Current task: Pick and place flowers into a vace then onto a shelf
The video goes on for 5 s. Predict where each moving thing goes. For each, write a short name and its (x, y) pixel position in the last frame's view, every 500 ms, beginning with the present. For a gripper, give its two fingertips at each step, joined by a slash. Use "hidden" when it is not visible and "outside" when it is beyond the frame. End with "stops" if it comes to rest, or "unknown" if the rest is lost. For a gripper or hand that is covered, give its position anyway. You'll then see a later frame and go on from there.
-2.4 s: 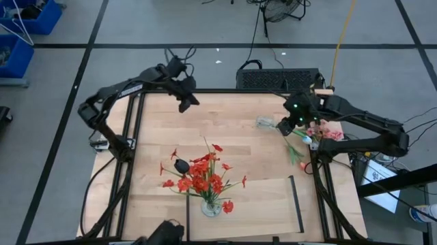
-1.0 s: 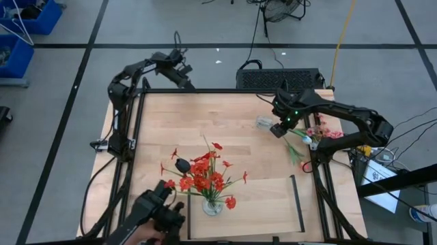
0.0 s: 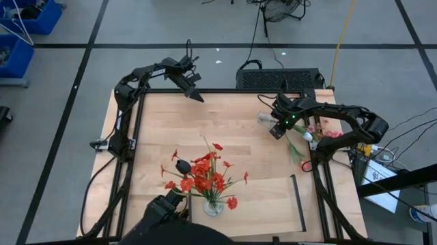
small clear glass vase: (268, 120) (268, 120) (257, 119) (246, 119) (235, 119) (226, 125) stops
pink blossom sprig: (315, 129) (314, 128) (301, 122) (289, 117) (277, 112) (268, 112) stops
white tulip: (297, 129) (298, 127) (287, 122) (275, 118) (265, 115) (257, 117) stops
pink tulip: (295, 150) (298, 149) (290, 143) (283, 137) (275, 133) (269, 136) (269, 129) stops
robot's left gripper: (204, 102)/(204, 102) (203, 102)/(203, 102) (202, 102)/(202, 102) (199, 99)/(200, 99) (198, 100)/(198, 100) (196, 103)/(196, 103) (192, 106)/(192, 107) (192, 100)/(192, 100) (186, 100)/(187, 101) stops
robot's right gripper: (276, 133)/(280, 129) (277, 127)/(277, 126) (271, 122)/(271, 122) (261, 124)/(261, 124) (243, 121)/(243, 121) (238, 125)/(238, 125) (236, 123)/(236, 121) (238, 123)/(238, 120) (242, 122)/(243, 119) (247, 122)/(247, 117) (246, 115)/(248, 105)

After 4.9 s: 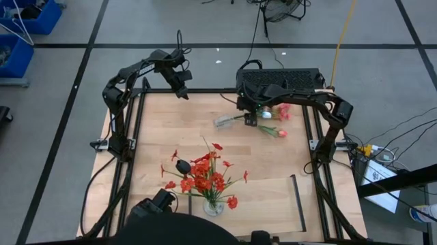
robot's left gripper: (187, 100)/(187, 100) (190, 99)/(190, 99) (189, 98)/(190, 99) (190, 98)/(190, 99) (191, 98)/(191, 99) (189, 101)/(189, 101) (191, 99)/(191, 100) (191, 100)/(192, 100) (195, 104)/(195, 105) (196, 107)/(196, 108) (187, 109)/(188, 110)
robot's right gripper: (246, 115)/(247, 106) (248, 118)/(249, 110) (247, 116)/(249, 108) (250, 113)/(253, 108) (255, 100)/(257, 100) (260, 95)/(262, 97) (287, 107)/(287, 107) (291, 108)/(291, 108) (282, 113)/(282, 113) (275, 112)/(275, 112) (273, 112)/(273, 112)

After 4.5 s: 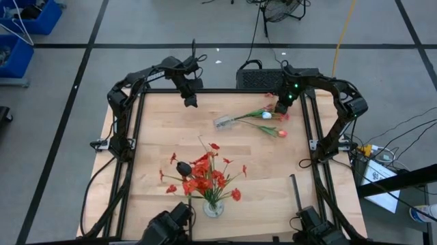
glass vase with red flowers and black tulip: (204, 180) (203, 178) (203, 178) (199, 176) (196, 174) stops
wooden shelf with black edges: (244, 207) (243, 206) (242, 206) (239, 206) stops
robot's left gripper: (196, 107)/(196, 108) (187, 109)/(188, 110) (187, 93)/(187, 94) (190, 80)/(190, 80) (191, 80)/(192, 80) (195, 83)/(196, 84) (196, 91)/(201, 98) (211, 107)/(216, 114) (223, 118)/(229, 125) (229, 116)/(234, 123) (227, 117)/(232, 124)
robot's right gripper: (275, 112)/(275, 112) (273, 112)/(273, 112) (271, 112)/(271, 112) (269, 114)/(269, 114) (264, 116)/(264, 116) stops

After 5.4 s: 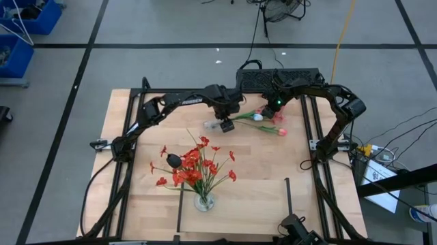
small clear glass vase: (214, 125) (213, 126) (212, 126) (211, 126) (210, 126) (209, 125) (207, 126) (204, 127) (204, 127) (206, 127) (209, 128)
pink tulip: (266, 129) (266, 129) (265, 129) (264, 130) (262, 133) stops
robot's left gripper: (223, 118)/(227, 127) (223, 119)/(225, 128) (223, 122)/(224, 128) (225, 125)/(225, 126) (221, 123)/(222, 128) (220, 118)/(222, 129) (218, 121)/(219, 131) (212, 124)/(213, 132) (213, 125)/(213, 130) (215, 124)/(216, 130) (220, 125)/(221, 130)
robot's right gripper: (262, 115)/(262, 115) (262, 115)/(262, 115) (262, 115)/(262, 115) (262, 115)/(262, 115) (262, 115)/(262, 115) (262, 115)/(262, 115) (261, 114)/(261, 114) (261, 114)/(261, 114) (261, 114)/(261, 114) (262, 112)/(262, 112) (265, 102)/(265, 102)

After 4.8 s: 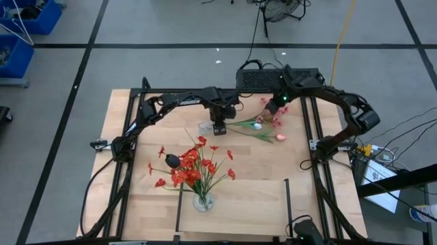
small clear glass vase: (208, 127) (211, 129) (214, 129) (214, 129) (214, 129) (220, 127) (228, 120) (243, 115) (250, 112) (259, 104) (262, 101)
pink blossom sprig: (261, 116) (263, 116) (266, 117) (266, 117) (266, 116) (268, 110) (273, 102) (285, 83) (297, 85) (308, 75) (315, 74)
white tulip: (244, 124) (246, 125) (248, 125) (248, 125) (248, 125) (249, 119) (257, 109) (268, 97) (276, 93) (282, 88) (285, 88)
robot's left gripper: (219, 124)/(220, 129) (222, 125)/(223, 130) (225, 125)/(226, 130) (225, 125)/(226, 130) (226, 125)/(227, 130) (232, 122)/(233, 127) (238, 115)/(240, 120) (252, 102)/(254, 107) (258, 103)/(260, 108) (264, 96)/(266, 101) (266, 91)/(269, 97)
robot's right gripper: (265, 108)/(265, 108) (263, 108)/(264, 107) (262, 119)/(262, 115) (257, 127)/(257, 123) (249, 130)/(249, 130) (246, 123)/(246, 123) (246, 117)/(246, 117) (247, 108)/(247, 108) (246, 108)/(246, 108) (246, 101)/(246, 101) (248, 92)/(248, 92)

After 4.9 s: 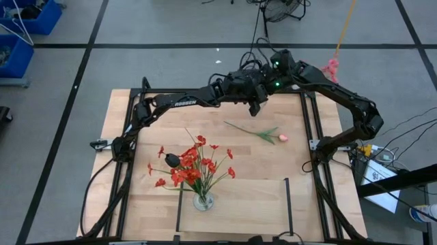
small clear glass vase: (262, 101) (263, 99) (264, 99) (262, 102) (261, 98) (260, 95) (260, 92) (262, 99) (261, 101) (261, 101) (258, 98)
pink blossom sprig: (314, 75) (319, 71) (322, 72) (318, 66) (304, 53) (289, 45) (282, 39) (287, 40) (285, 39) (264, 40) (260, 40)
white tulip: (285, 88) (288, 86) (289, 86) (282, 81) (275, 72) (274, 64) (272, 56) (275, 63) (277, 67) (276, 73) (274, 74)
robot's left gripper: (265, 93)/(268, 98) (269, 88)/(272, 93) (269, 86)/(272, 92) (269, 87)/(272, 93) (266, 88)/(270, 93) (264, 80)/(267, 84) (265, 79)/(268, 84) (268, 86)/(271, 91) (267, 88)/(269, 94) stops
robot's right gripper: (247, 96)/(247, 96) (249, 87)/(249, 87) (249, 84)/(249, 84) (251, 73)/(251, 73) (250, 65)/(250, 65) (274, 61)/(276, 61) (284, 71)/(284, 71) (277, 65)/(277, 65) (272, 62)/(272, 62) stops

